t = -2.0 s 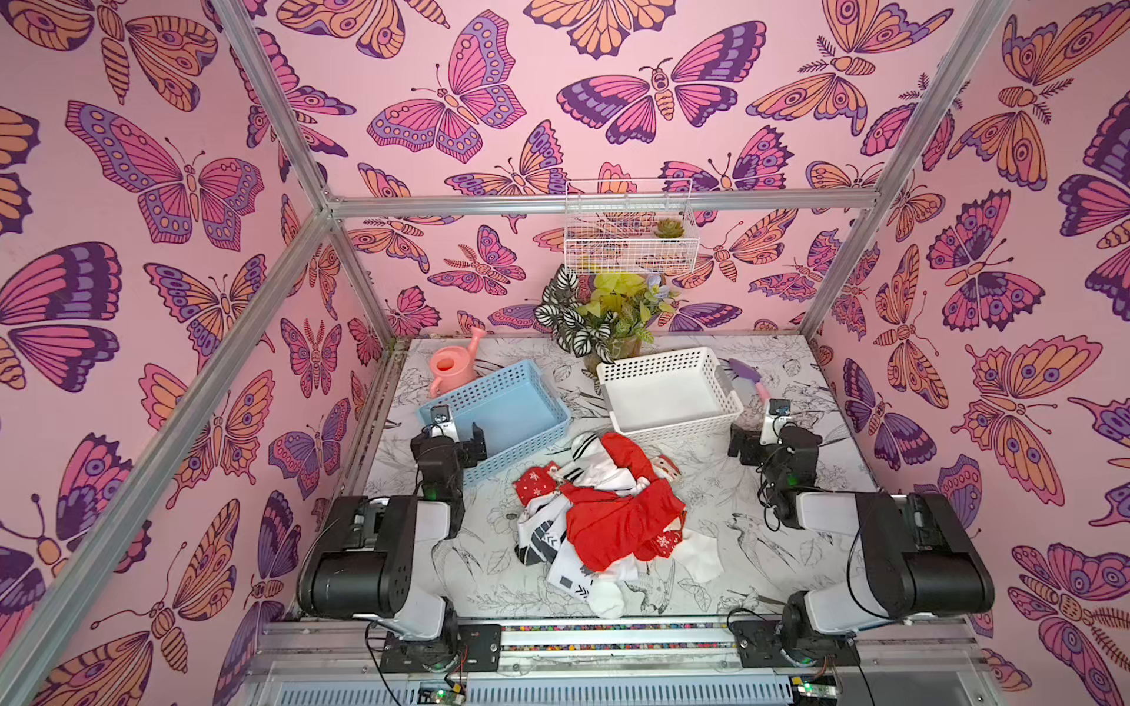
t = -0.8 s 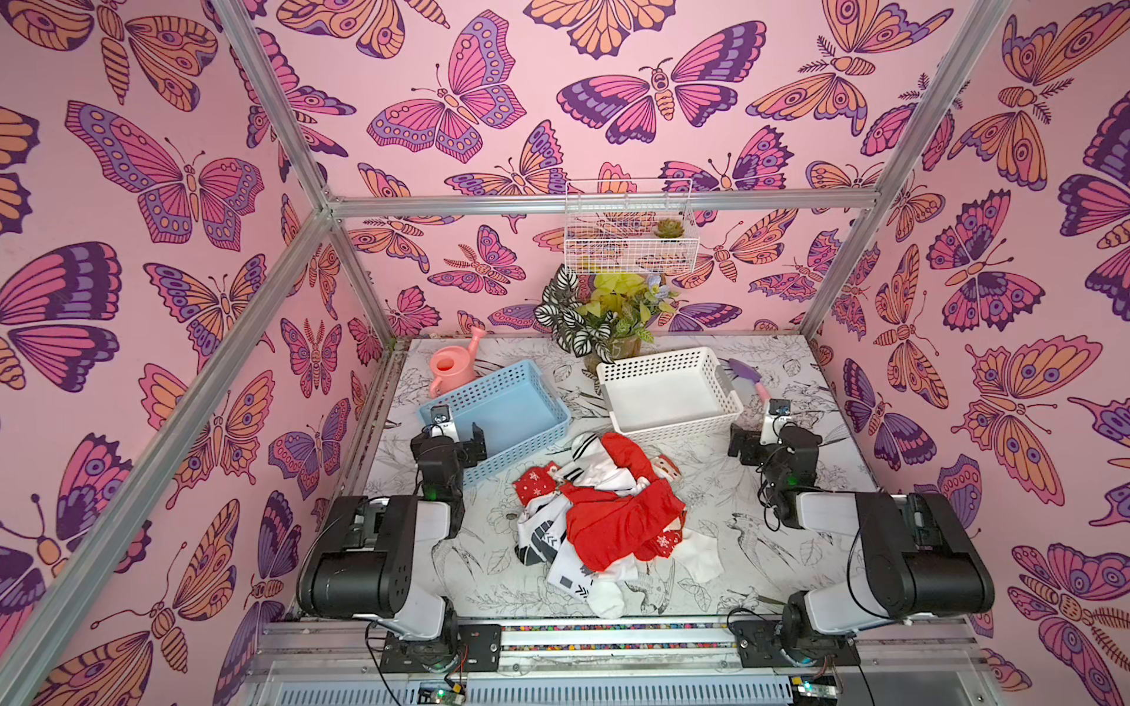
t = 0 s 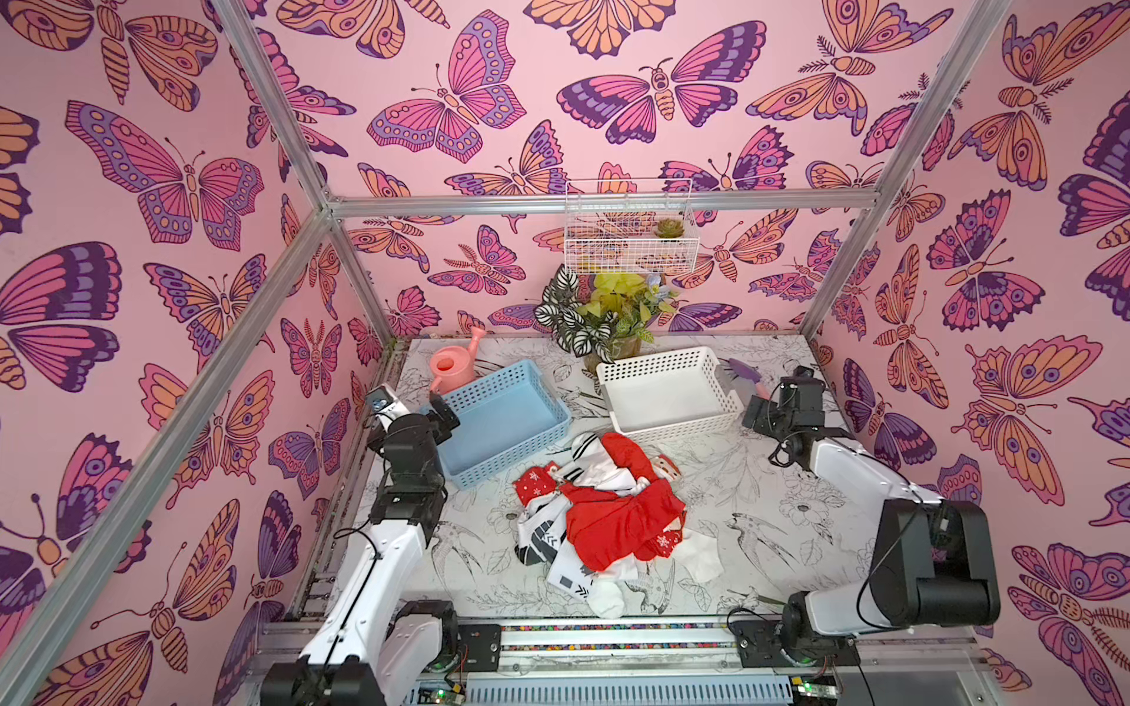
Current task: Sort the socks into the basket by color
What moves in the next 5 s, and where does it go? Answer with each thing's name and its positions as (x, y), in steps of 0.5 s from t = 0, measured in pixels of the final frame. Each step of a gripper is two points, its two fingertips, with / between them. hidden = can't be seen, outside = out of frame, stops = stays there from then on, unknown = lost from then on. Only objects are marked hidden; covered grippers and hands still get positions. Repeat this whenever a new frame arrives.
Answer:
plain red sock: (621, 526) (621, 526) (621, 526) (621, 526) (621, 526) (621, 526) (621, 526) (621, 526) (624, 520) (635, 494) (652, 445)
left gripper: (456, 427)/(441, 438) (489, 408)/(475, 417) (542, 408)/(535, 422) (553, 419)/(542, 435) (539, 420)/(526, 436) stops
right gripper: (745, 424)/(759, 432) (747, 429)/(761, 436) (690, 455)/(704, 471) (658, 499)/(674, 515) (651, 523)/(669, 542) (640, 521)/(657, 539) (637, 521)/(650, 535) (637, 522)/(644, 529) (644, 513)/(650, 519) (654, 486)/(660, 492) (666, 440)/(671, 446)

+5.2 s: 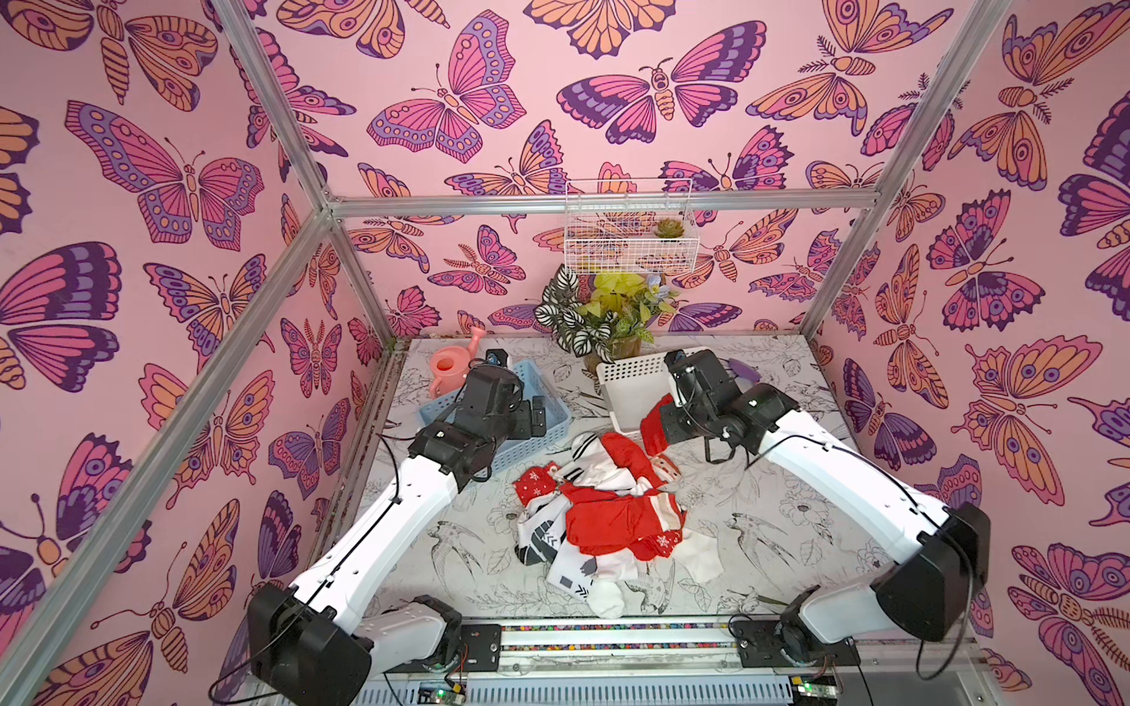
plain red sock: (659, 425) (643, 399) (634, 402) (650, 407) (673, 409) (692, 408) (696, 409) (697, 409) stops
right gripper: (671, 422)/(676, 427) (652, 392)/(657, 397) (649, 393)/(654, 398) (667, 395)/(673, 400) (687, 394)/(694, 400) (700, 392)/(710, 399) (702, 392)/(716, 399) (712, 390)/(726, 397) (728, 389)/(739, 394) stops

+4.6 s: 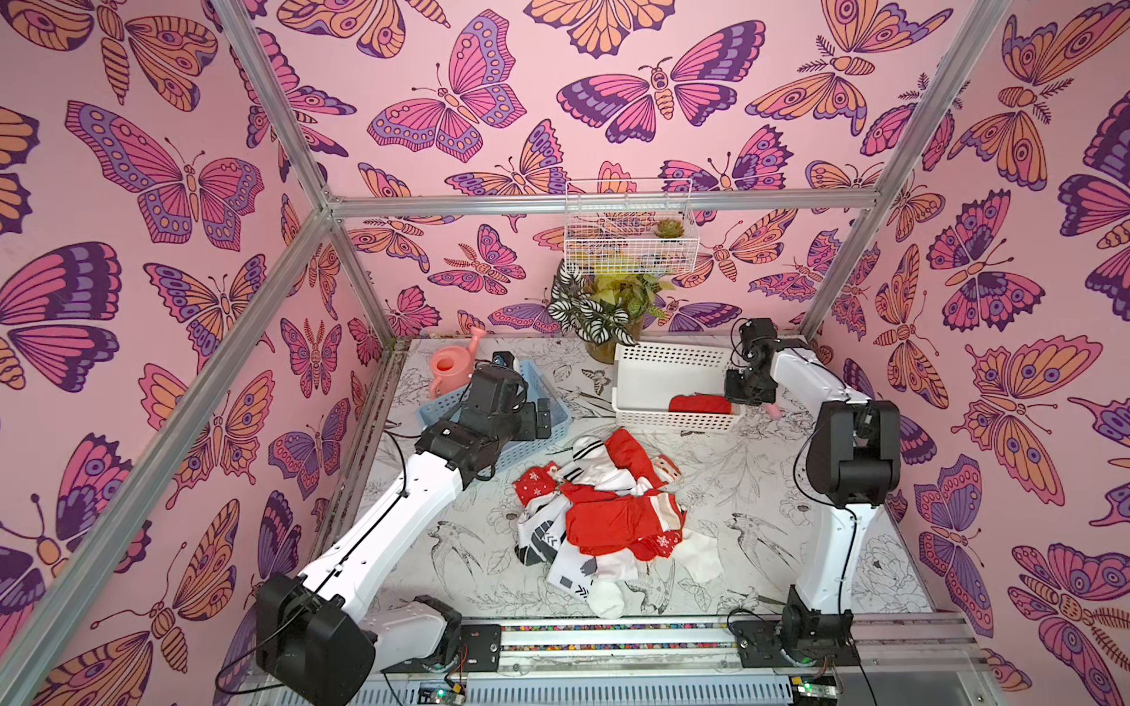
blue plastic basket: (496, 422) (496, 422) (496, 422) (496, 422) (496, 422) (496, 422) (496, 422) (502, 426) (514, 431) (530, 416) (540, 403)
left gripper: (544, 424)/(531, 439) (544, 424)/(531, 439) (555, 436)/(544, 451) (520, 445)/(508, 460) (470, 450)/(460, 467) (452, 457)/(443, 473) (452, 461)/(443, 471) (455, 460)/(448, 467) (457, 459)/(452, 464) (464, 453)/(456, 463) (468, 449)/(459, 462)
right gripper: (734, 395)/(742, 399) (733, 389)/(745, 394) (709, 395)/(725, 402) (656, 399)/(671, 408) (599, 409)/(613, 419) (567, 415)/(579, 424) (558, 409)/(565, 415) (567, 417)/(573, 422) (581, 425)/(586, 431) (594, 419)/(599, 424) (601, 413)/(607, 418)

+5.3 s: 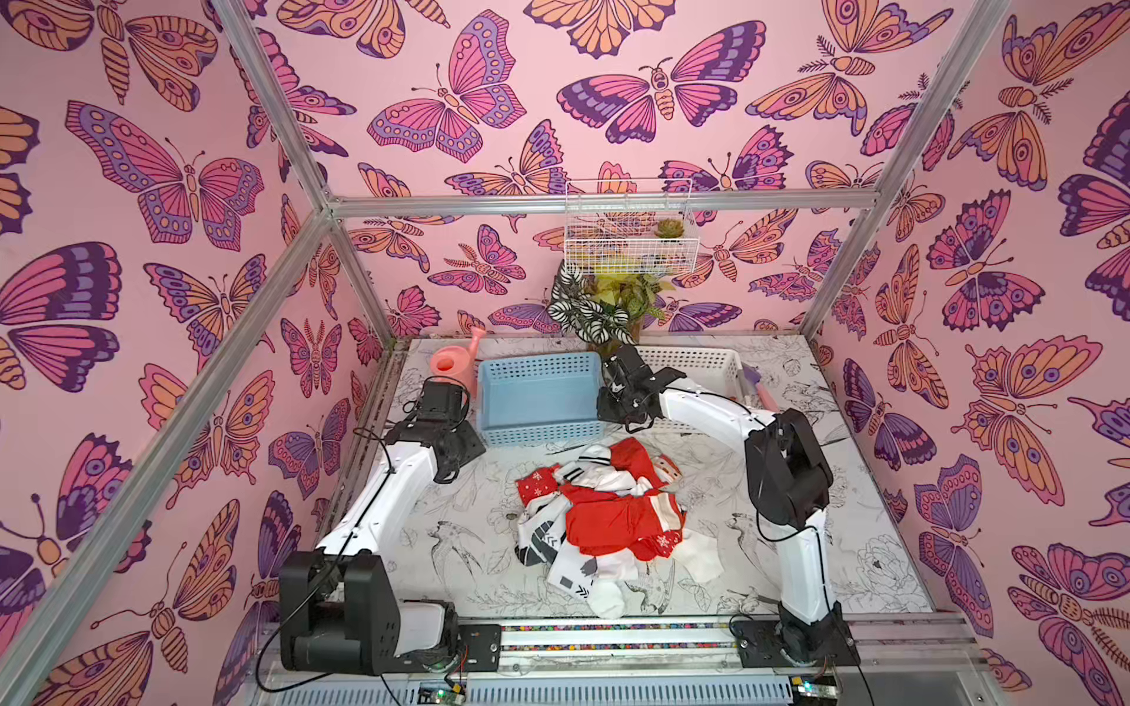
red sock with Santa pattern: (625, 517) (625, 517) (625, 517) (625, 517) (625, 517) (625, 517) (625, 517) (625, 517) (624, 517) (627, 508) (637, 484)
left gripper: (468, 448)/(459, 461) (470, 448)/(461, 461) (480, 439)/(469, 453) (504, 415)/(493, 429) (519, 416)/(507, 431) stops
right gripper: (600, 409)/(606, 415) (599, 409)/(609, 415) (609, 416)/(623, 425) (633, 463)/(647, 476) (647, 514)/(662, 530) (636, 519)/(652, 536) (630, 520)/(644, 537) (629, 523)/(638, 533) (630, 522)/(636, 527) (635, 508)/(640, 514) (647, 482)/(652, 487)

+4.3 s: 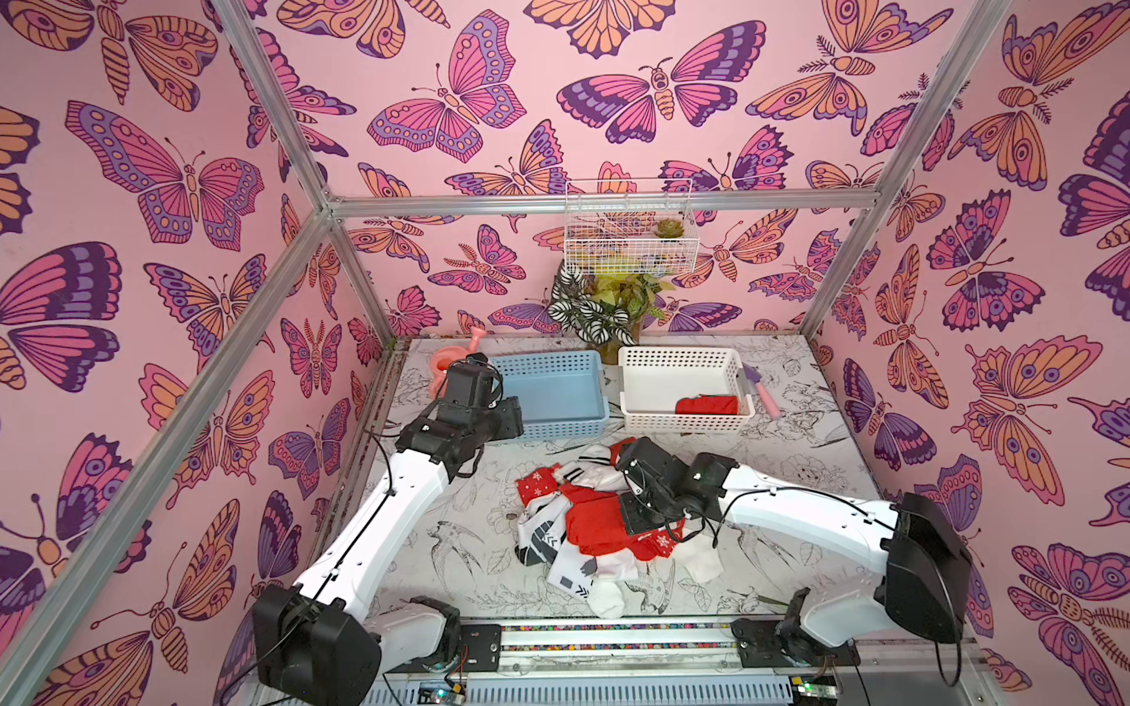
red sock with Santa pattern: (623, 515) (633, 492) (643, 469) (657, 434) (676, 396) (687, 389) (699, 390) (683, 399) (666, 403) stops
right gripper: (630, 517)/(636, 522) (643, 491)/(648, 496) (656, 464)/(661, 469) (670, 428)/(675, 434) (678, 388)/(683, 394) (685, 379)/(691, 384) (693, 381)/(698, 387) (670, 391)/(676, 397) (650, 400)/(658, 404) stops

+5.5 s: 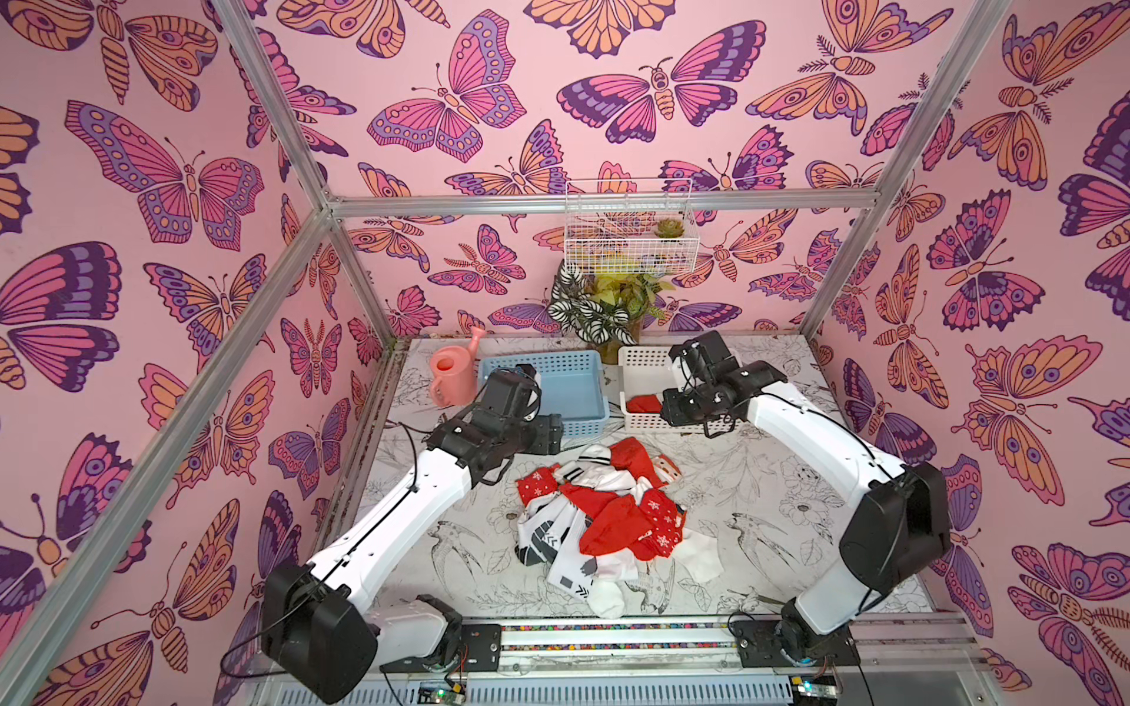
left gripper: (554, 438)/(542, 454) (584, 468)/(572, 485) (597, 473)/(581, 491) (597, 469)/(581, 487) (593, 471)/(585, 480) (589, 468)/(584, 474) (586, 458)/(581, 464) (584, 435)/(578, 440) (579, 402)/(574, 408) (576, 387)/(570, 391) (576, 385)/(570, 388)
right gripper: (664, 413)/(678, 424) (671, 431)/(685, 443) (673, 436)/(687, 448) (671, 436)/(685, 448) stops

